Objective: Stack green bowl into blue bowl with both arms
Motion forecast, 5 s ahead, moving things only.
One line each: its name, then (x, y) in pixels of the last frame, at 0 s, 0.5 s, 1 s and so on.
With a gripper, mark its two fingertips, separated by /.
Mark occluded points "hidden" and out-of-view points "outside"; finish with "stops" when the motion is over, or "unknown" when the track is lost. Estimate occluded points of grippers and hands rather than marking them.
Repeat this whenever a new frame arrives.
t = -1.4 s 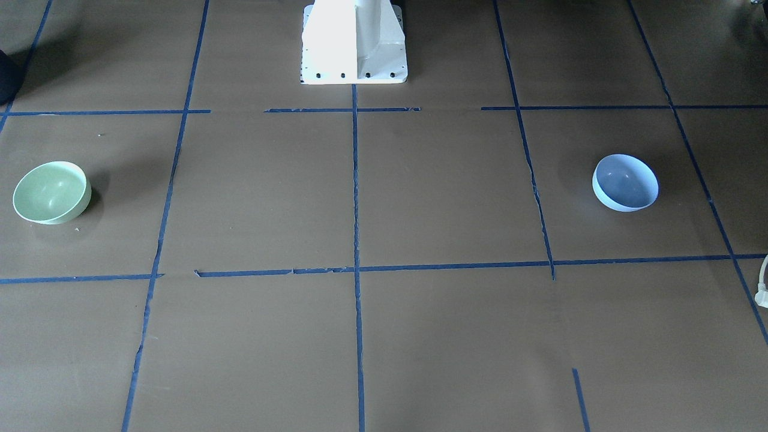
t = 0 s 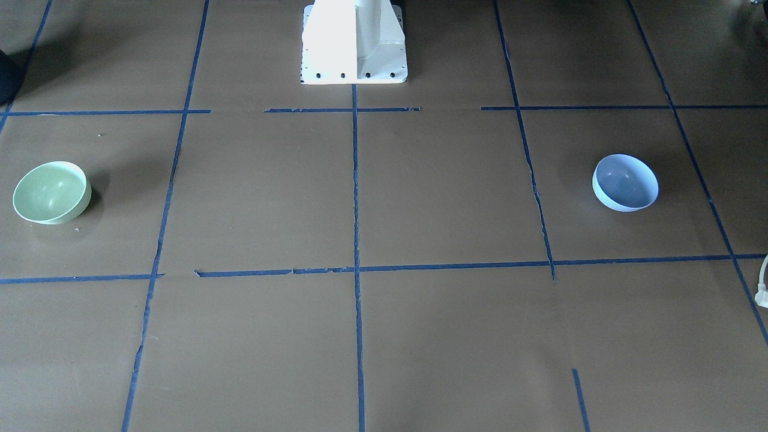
blue bowl: (625, 184) (625, 184) (625, 184) (625, 184) (625, 184) (621, 180) (612, 173) (603, 165) (508, 167) (399, 171) (375, 176)
robot's left gripper: outside outside outside outside/(733, 152) (708, 169)/(674, 170) (668, 178)/(636, 180) (651, 179)/(630, 180) (627, 169)/(626, 169) (561, 157)/(559, 158) (428, 162)/(426, 162) (393, 179)/(391, 179)

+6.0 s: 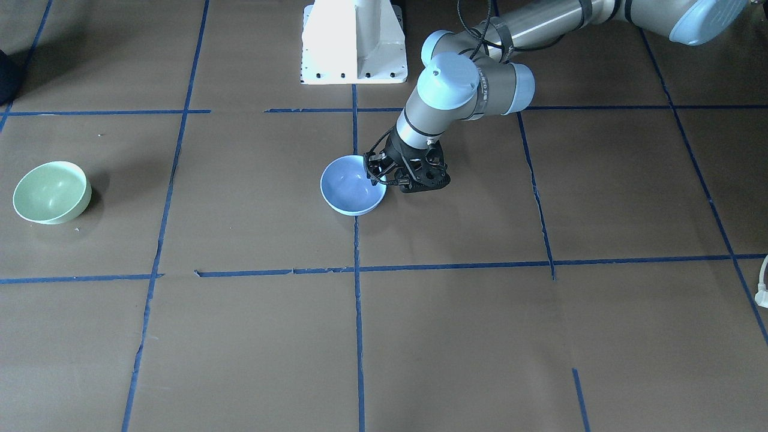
green bowl: (52, 193) (52, 193) (52, 193) (52, 193) (52, 193) (52, 193) (67, 189) (103, 188) (171, 182) (263, 174) (355, 166)
robot's left gripper: (394, 179)/(374, 182) (448, 168)/(408, 176) (516, 134)/(471, 140) (573, 123)/(526, 126) (582, 122)/(534, 125) (582, 123)/(535, 126) (583, 125)/(536, 130) (581, 140)/(535, 142) (642, 161)/(594, 165) (742, 175)/(689, 175) outside/(724, 175)
robot's right gripper: outside outside outside (28, 190)/outside (42, 194)/(4, 195) (41, 196)/(20, 197) (38, 191)/(36, 191) (87, 192)/(85, 193) (204, 196)/(203, 196) (300, 179)/(299, 180) (331, 171)/(329, 171)

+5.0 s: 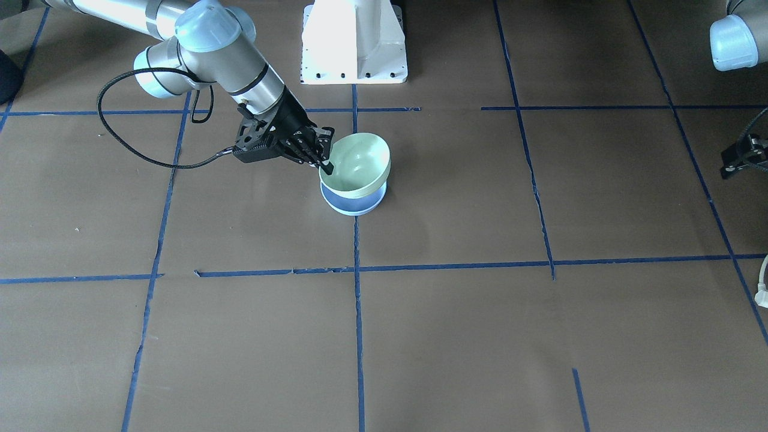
green bowl: (355, 166) (357, 168) (358, 170) (357, 174) (356, 178) stops
robot's left gripper: outside/(724, 175) outside/(737, 172) outside/(738, 172) outside/(738, 171) outside/(740, 170) outside/(751, 166) outside outside outside stops
robot's right gripper: (331, 171)/(329, 171) (334, 174)/(333, 174) (338, 171)/(334, 171) (343, 172)/(310, 176) (306, 190)/(269, 193) (193, 213)/(153, 219) (46, 218)/outside outside outside outside outside

